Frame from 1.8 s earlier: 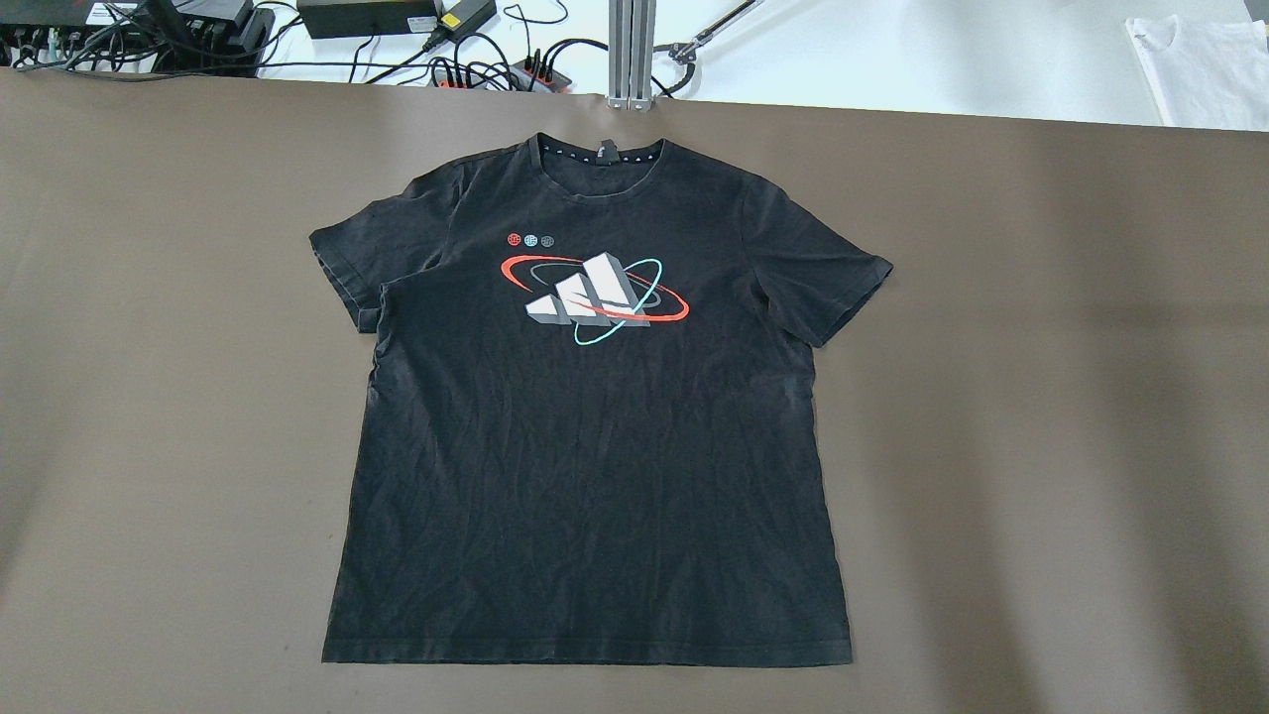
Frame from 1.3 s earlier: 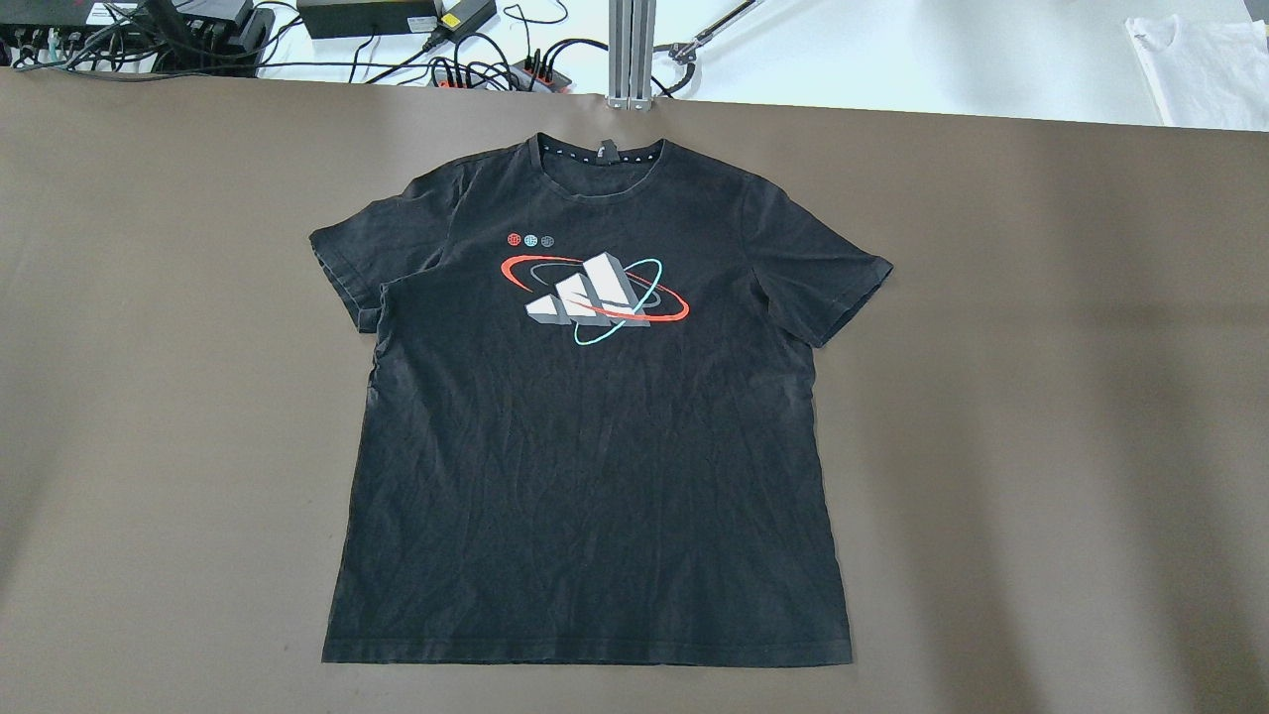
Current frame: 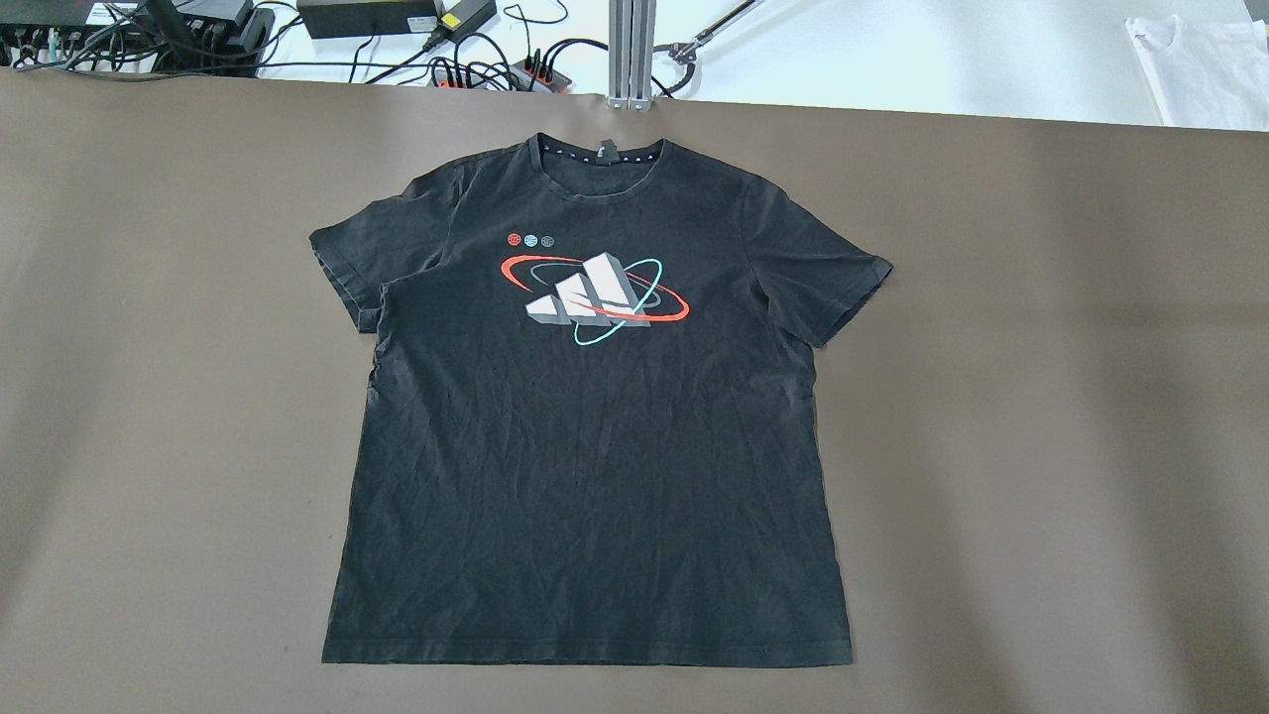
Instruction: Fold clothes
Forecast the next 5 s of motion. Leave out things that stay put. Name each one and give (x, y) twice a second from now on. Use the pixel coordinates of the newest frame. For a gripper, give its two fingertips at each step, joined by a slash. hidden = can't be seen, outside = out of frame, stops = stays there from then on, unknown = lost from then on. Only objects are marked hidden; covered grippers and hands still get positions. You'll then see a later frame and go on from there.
robot's left gripper: outside outside (76, 139)/(136, 174) (188, 187)/(241, 214) (265, 221)/(315, 244) (301, 223)/(342, 241) (306, 225)/(342, 240) (322, 231)/(331, 235) (338, 222)/(339, 222) (405, 177)/(405, 178) (520, 195)/(521, 195)
robot's right gripper: outside (1188, 273)/outside (1030, 285)/(1106, 260) (940, 256)/(1006, 250) (901, 232)/(964, 234) (898, 239)/(960, 240) stops

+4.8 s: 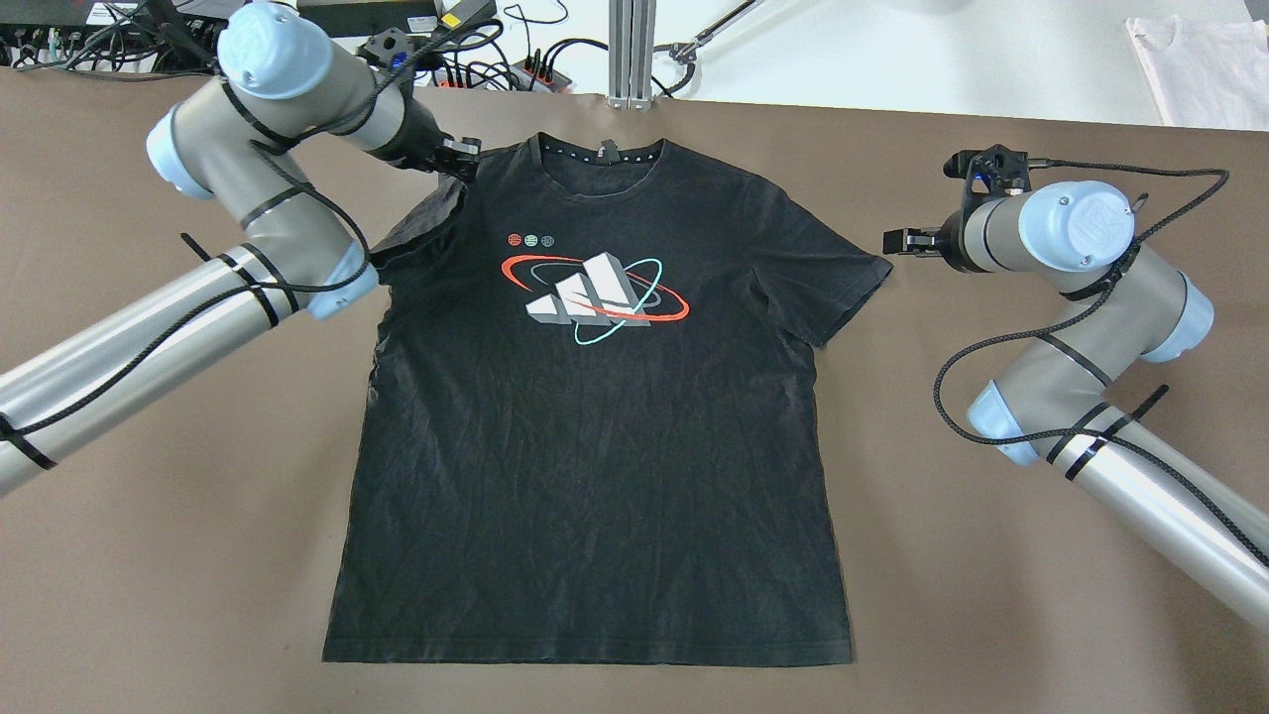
robot's left gripper: (472, 176)/(473, 176) (550, 225)/(551, 225) (544, 211)/(572, 210) (528, 209)/(591, 204) (529, 212)/(592, 207) (525, 215)/(587, 210) (515, 218)/(578, 214) (498, 221)/(560, 221) (493, 215)/(555, 214) (491, 213)/(553, 212) (481, 204)/(543, 201)
robot's right gripper: (895, 245)/(957, 246) (896, 247)/(958, 248) (894, 248)/(957, 248) (869, 237)/(925, 246) (865, 253)/(905, 262) (870, 256)/(875, 257) (843, 232)/(844, 233) (766, 197)/(767, 197) (668, 207)/(669, 207) (636, 251)/(639, 252) (634, 242)/(690, 254)

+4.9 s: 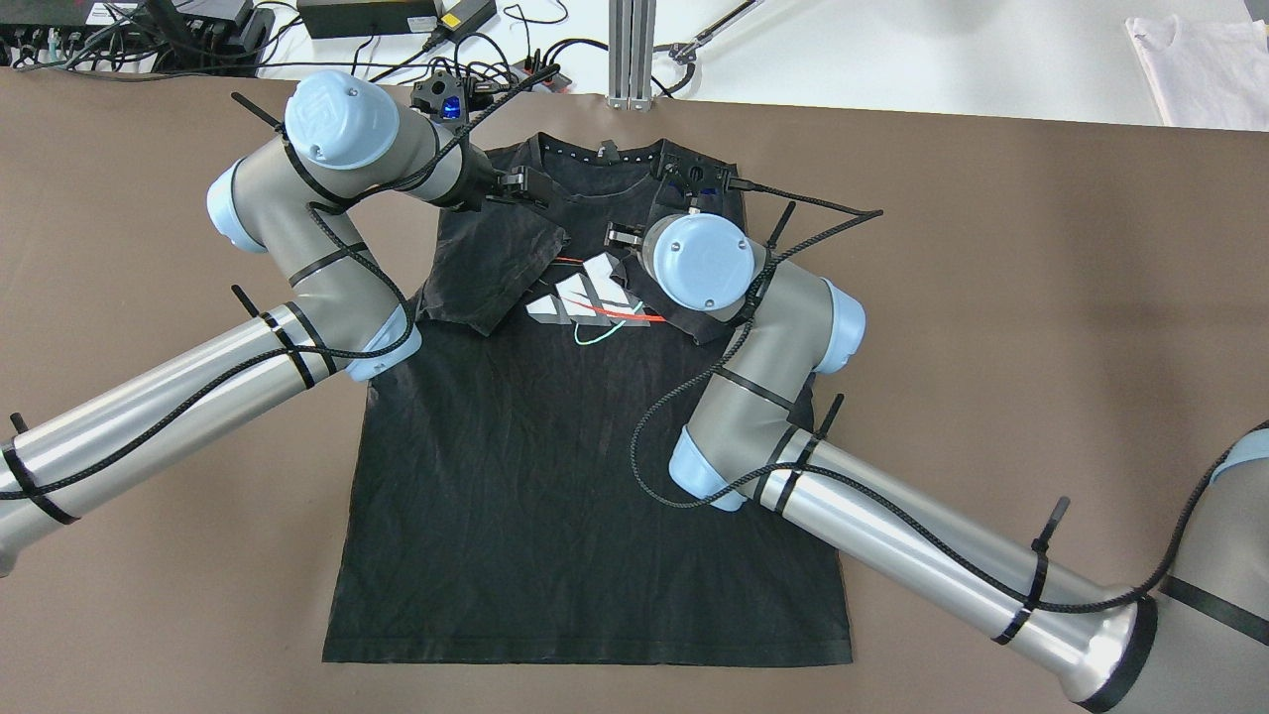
robot's left gripper: (485, 203)/(546, 201) (425, 245)/(486, 239) (363, 337)/(423, 321) (320, 486)/(379, 457) (308, 617)/(369, 588) (304, 665)/(366, 640) (317, 665)/(362, 648) (325, 660)/(354, 650) (335, 656)/(342, 653) stops
robot's right gripper: (630, 240)/(678, 251) (686, 280)/(750, 292) (730, 382)/(791, 404) (745, 476)/(801, 514) (764, 557)/(816, 598) (790, 571)/(842, 610) (790, 572)/(841, 610) (790, 572)/(842, 610) (791, 572)/(843, 610) (808, 582)/(861, 616) (817, 615)/(872, 644)

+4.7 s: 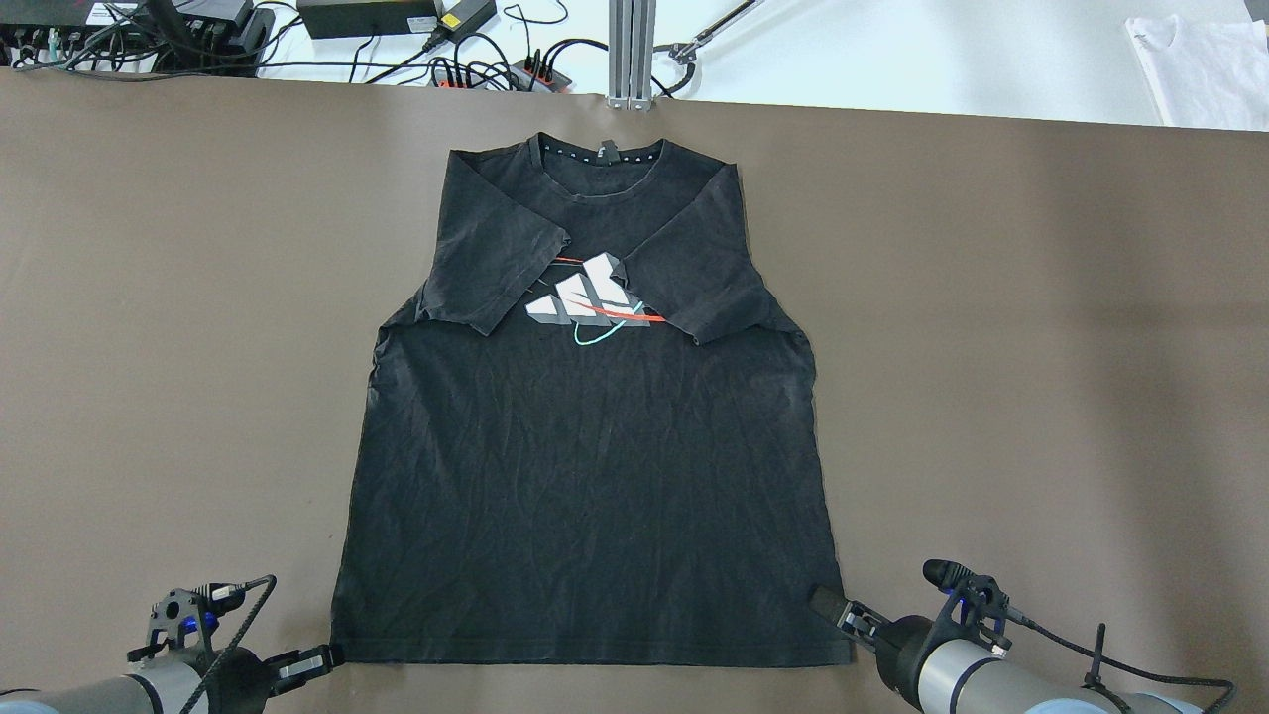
black t-shirt: (593, 418) (593, 418) (593, 418) (593, 418) (593, 418) (593, 418) (591, 414) (597, 437) (606, 490) (613, 536) (618, 538)
robot's left gripper: (341, 654)/(343, 653) (344, 655)/(346, 654) (345, 655)/(347, 655) (346, 655)/(348, 655) (349, 652)/(351, 652) (357, 646)/(359, 646) (377, 601)/(379, 601) (412, 503)/(414, 502) (394, 571)/(396, 571) outside outside
robot's right gripper: (816, 593)/(870, 626) (816, 620)/(868, 647) (812, 635)/(850, 654) (811, 638)/(837, 652) (816, 641)/(822, 645) (813, 641)/(814, 642) (787, 619)/(788, 619) (803, 570)/(805, 571) (811, 637)/(813, 638) outside outside

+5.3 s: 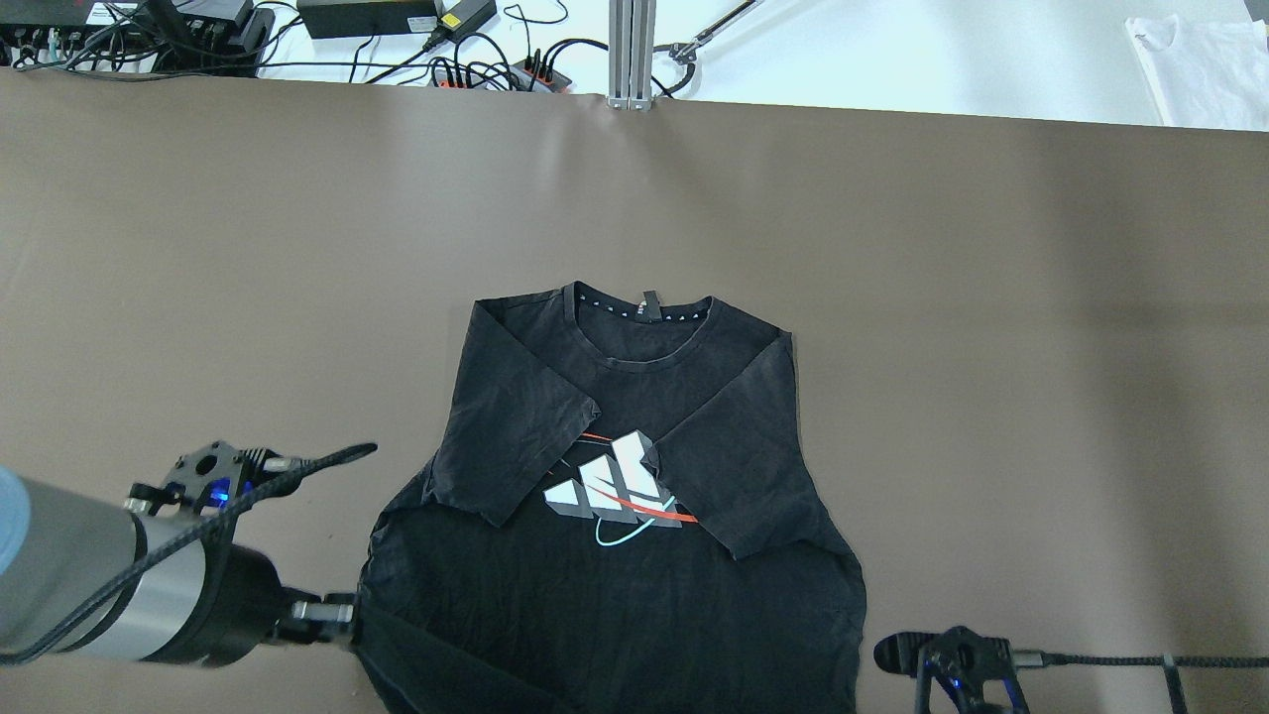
black t-shirt: (621, 539) (622, 508) (626, 481) (629, 459) (627, 445) stops
robot's left gripper: (355, 634)/(358, 634) (389, 446)/(392, 445) (392, 365)/(394, 365) (409, 295)/(411, 294) (414, 290)/(416, 290) (414, 291)/(422, 291) (361, 319)/(417, 323) (335, 425)/(394, 438) (351, 476)/(399, 489) (360, 495)/(405, 508) (384, 506)/(391, 508)
robot's right gripper: outside (879, 557)/(881, 558) (893, 463)/(895, 463) (893, 403)/(895, 403) (869, 382)/(870, 382) (858, 379)/(862, 380) (836, 377)/(895, 380) stops

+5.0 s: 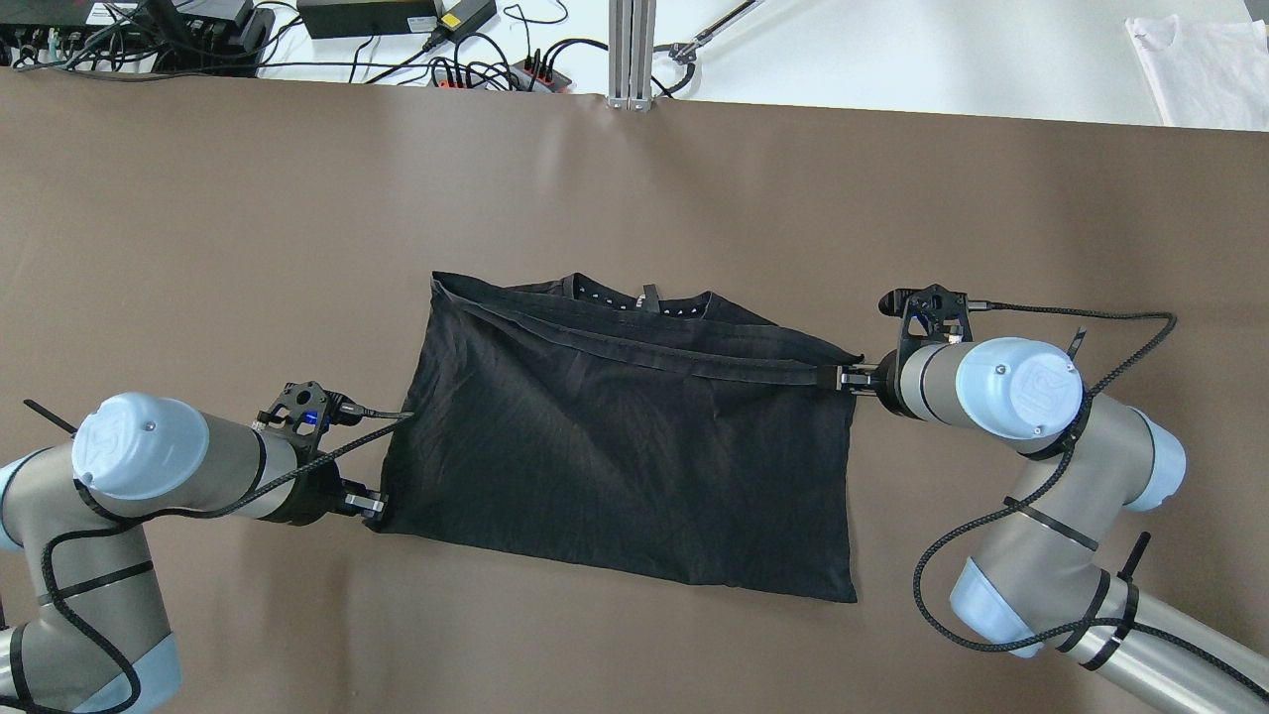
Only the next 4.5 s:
black t-shirt: (621, 438) (614, 437) (606, 423) (617, 394) (628, 370) (634, 356) stops
robot's left gripper: (385, 506)/(390, 507) (372, 496)/(373, 496) (358, 418)/(359, 418) (421, 285)/(422, 285) (472, 202)/(473, 202) (510, 170)/(511, 170) (471, 170)/(484, 173) (417, 157)/(471, 168) (413, 158)/(474, 170) (408, 164)/(469, 175)
robot's right gripper: (831, 378)/(897, 382) (830, 381)/(896, 384) (831, 382)/(896, 385) (831, 382)/(896, 386) (830, 382)/(895, 386) (828, 383)/(893, 387) (819, 387)/(884, 392) (774, 401)/(841, 404) (743, 469)/(803, 439) (758, 479)/(793, 449)

